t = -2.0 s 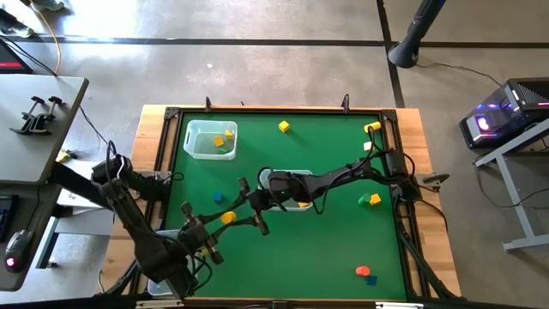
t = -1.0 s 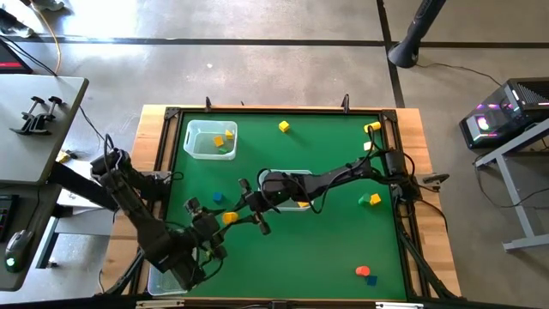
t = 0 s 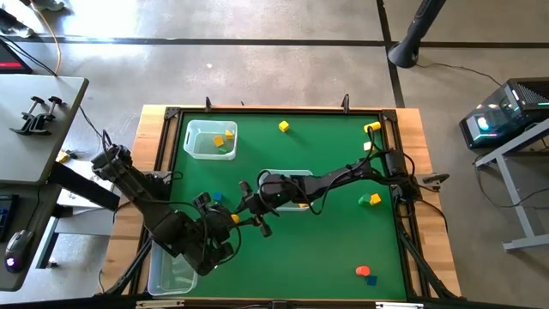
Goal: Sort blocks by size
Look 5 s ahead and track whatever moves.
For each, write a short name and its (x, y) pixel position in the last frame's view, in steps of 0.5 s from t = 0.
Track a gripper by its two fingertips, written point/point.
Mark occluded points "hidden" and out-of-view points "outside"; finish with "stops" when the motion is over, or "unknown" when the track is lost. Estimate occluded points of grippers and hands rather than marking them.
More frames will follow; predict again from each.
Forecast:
yellow cylinder: (232, 219) hidden hidden hidden hidden hidden hidden hidden hidden (177, 244) (177, 244)
robot's left gripper: (232, 216)/(235, 224) (225, 229)/(227, 235) (180, 254)/(185, 259) (173, 249)/(177, 253) (174, 242)/(178, 246) (175, 239)/(180, 243) (175, 239)/(182, 245) (169, 233)/(179, 241) (186, 222)/(193, 231) (209, 207)/(215, 220) (232, 197)/(236, 210)
robot's right gripper: (234, 224)/(231, 216) (238, 224)/(233, 211) (238, 221)/(233, 205) (238, 222)/(232, 206) (238, 222)/(232, 206) (238, 222)/(233, 206) (238, 222)/(233, 206) (238, 222)/(233, 206) (240, 218)/(236, 202) (257, 198)/(255, 181) (288, 182)/(291, 166)

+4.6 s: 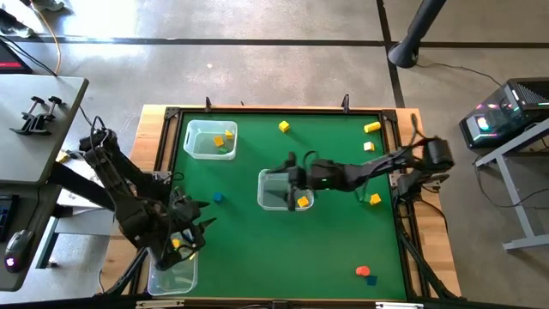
robot's left gripper: (211, 204)/(217, 217) (244, 197)/(247, 211) (272, 169)/(273, 181) (268, 160)/(271, 172) (269, 162)/(271, 175) (271, 165)/(274, 177) stops
robot's right gripper: (265, 191)/(266, 174) (289, 182)/(292, 166) (294, 181)/(299, 165) (312, 165)/(320, 150) (344, 152)/(355, 143) (359, 152)/(371, 145) (364, 148)/(376, 143) (355, 152)/(365, 147) (351, 158)/(357, 148) (354, 157)/(354, 145) (353, 160)/(352, 153)

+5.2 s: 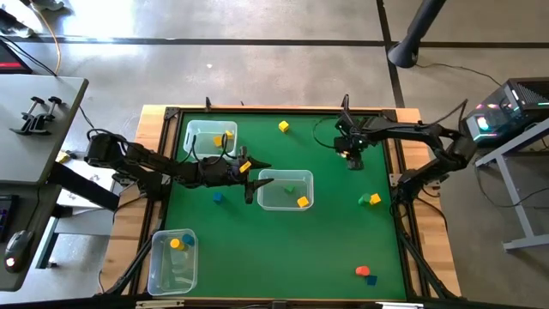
yellow block: hidden hidden (293, 168) (294, 170) (295, 172) (295, 174) (289, 170) (275, 157) hidden hidden hidden
robot's left gripper: (272, 167)/(274, 179) (273, 177)/(274, 190) (293, 180)/(291, 191) (295, 169)/(293, 178) (299, 173)/(297, 178) (299, 178)/(299, 179) (297, 179)/(296, 180) (280, 161)/(280, 161) (234, 139)/(234, 139) (214, 136)/(215, 138) (209, 129)/(211, 134)
robot's right gripper: (347, 157)/(347, 151) (303, 158)/(302, 152) (292, 174)/(290, 167) (293, 176)/(291, 169) (294, 177)/(292, 171) (297, 180)/(294, 171) (298, 178)/(295, 168) (306, 180)/(303, 168) (308, 201)/(305, 188) (309, 202)/(305, 189) (311, 205)/(308, 193)

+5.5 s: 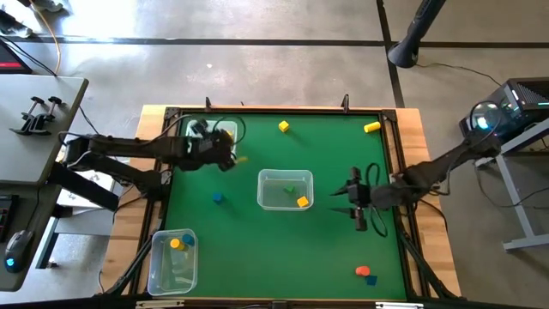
yellow cube: hidden hidden (375, 199) (375, 199) hidden hidden hidden hidden hidden hidden (308, 217)
robot's left gripper: (224, 134)/(226, 138) (263, 161)/(264, 165) (296, 188)/(296, 192) (294, 194)/(293, 198) (293, 195)/(293, 199) stops
robot's right gripper: (331, 209)/(330, 196) (341, 212)/(343, 200) (363, 228)/(365, 217) (379, 217)/(378, 205) (373, 208)/(373, 196) (370, 206)/(372, 191) (372, 206)/(374, 192) (376, 215)/(377, 201) (378, 223)/(378, 215) (364, 233)/(363, 226) (309, 222)/(306, 214)

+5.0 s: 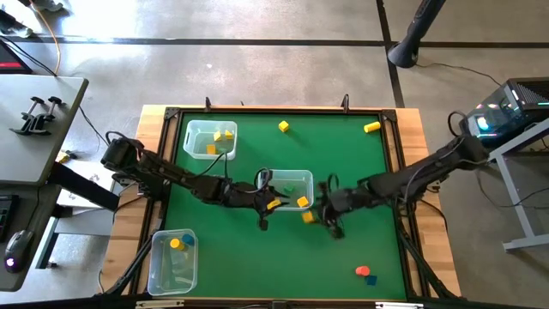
yellow cube: (308, 217) hidden hidden (299, 184) stops
red block: (362, 270) (362, 270) (362, 270) (362, 270) (362, 270) (362, 270) (362, 270) (362, 270) (360, 271) (349, 269) (299, 257)
robot's left gripper: (290, 198)/(290, 202) (284, 193)/(284, 197) (282, 194)/(282, 198) (282, 195)/(282, 198) (290, 205)/(290, 209) (291, 241)/(291, 245) (286, 256)/(286, 260) (288, 258)/(288, 262) (288, 258)/(288, 262) (288, 258)/(288, 262) (272, 260)/(272, 264)
robot's right gripper: (309, 222)/(306, 214) (296, 191)/(296, 184) (297, 192)/(297, 180) (314, 209)/(316, 195) (325, 224)/(327, 211) (344, 258)/(343, 244) (364, 276)/(364, 265) (373, 283)/(374, 269) (364, 277)/(367, 262) (356, 277)/(357, 269) (302, 263)/(302, 255)

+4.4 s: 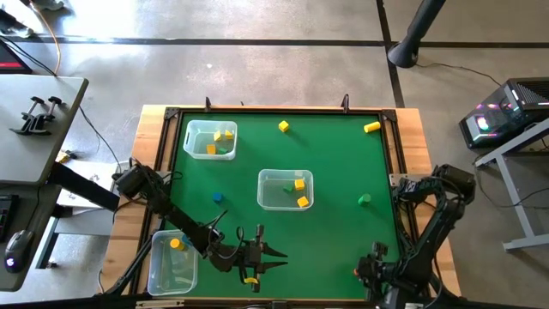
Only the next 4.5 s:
red block: (359, 271) (309, 260) (293, 253) (287, 253) hidden hidden (281, 251) (281, 251) hidden hidden
robot's left gripper: (288, 258)/(288, 262) (280, 260)/(280, 264) (252, 252)/(253, 257) (260, 247)/(261, 251) (260, 248)/(261, 252) (259, 248)/(260, 252) (270, 249)/(271, 253) (283, 247)/(284, 260) stops
robot's right gripper: (360, 275)/(362, 267) (312, 266)/(312, 258) (289, 252)/(290, 245) (284, 259)/(284, 251) (282, 259)/(282, 249) (277, 257)/(277, 245) (314, 257)/(315, 245) (324, 264)/(327, 252) stops

